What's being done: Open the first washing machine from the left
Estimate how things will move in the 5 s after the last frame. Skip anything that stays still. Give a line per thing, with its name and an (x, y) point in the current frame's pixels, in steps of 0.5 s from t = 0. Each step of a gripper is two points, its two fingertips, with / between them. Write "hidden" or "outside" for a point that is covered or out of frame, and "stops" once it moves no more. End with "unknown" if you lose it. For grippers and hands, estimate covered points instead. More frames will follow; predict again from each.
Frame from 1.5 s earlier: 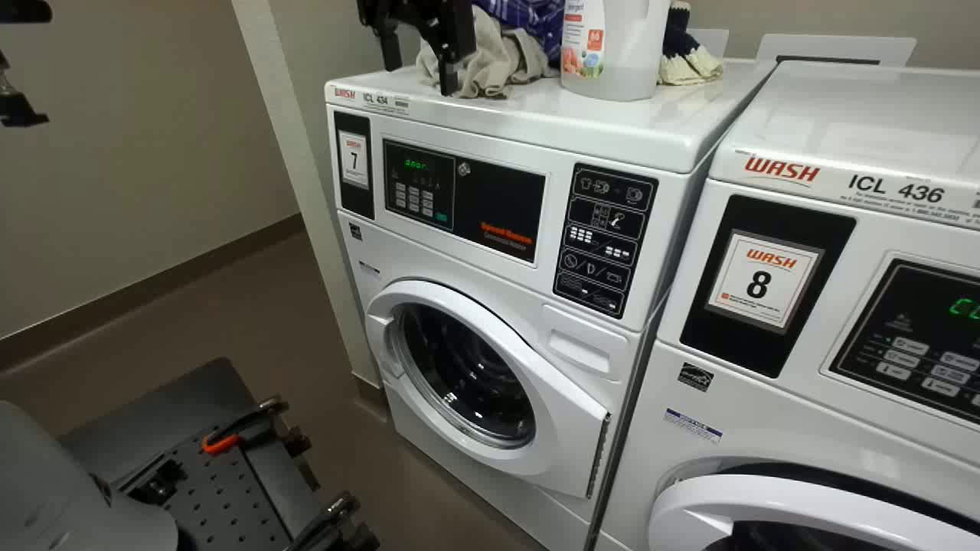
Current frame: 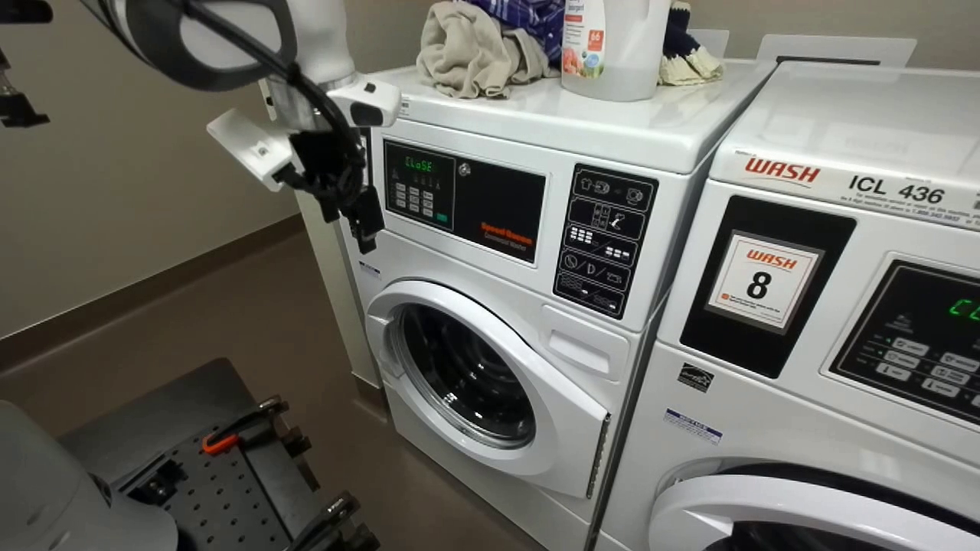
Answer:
white washing machine door with round glass window: (476, 386) (476, 386) (476, 386) (476, 386) (476, 386) (476, 386) (475, 388) (463, 402) (452, 416) (442, 433) (439, 445)
gripper: (371, 247)/(337, 220) (379, 276)/(348, 250) (376, 297)/(351, 272) (409, 312)/(386, 288) (412, 305)/(392, 280) (420, 309)/(404, 283) (417, 311)/(404, 283) (401, 322)/(388, 295) (383, 339)/(367, 318) (403, 376)/(381, 359) (404, 393)/(380, 379)

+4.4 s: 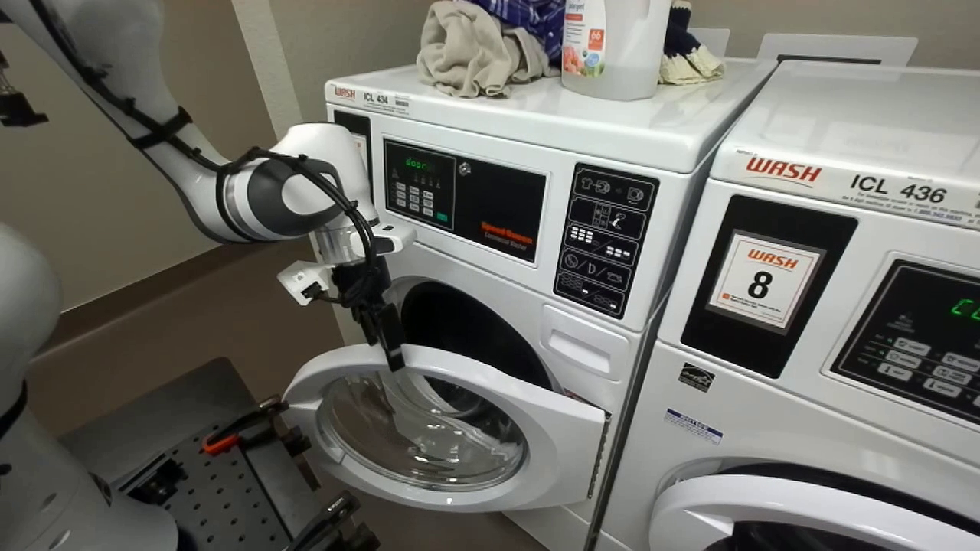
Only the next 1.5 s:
gripper: (401, 367)/(380, 350) (403, 396)/(379, 381) (416, 360)/(391, 347) (419, 295)/(390, 277)

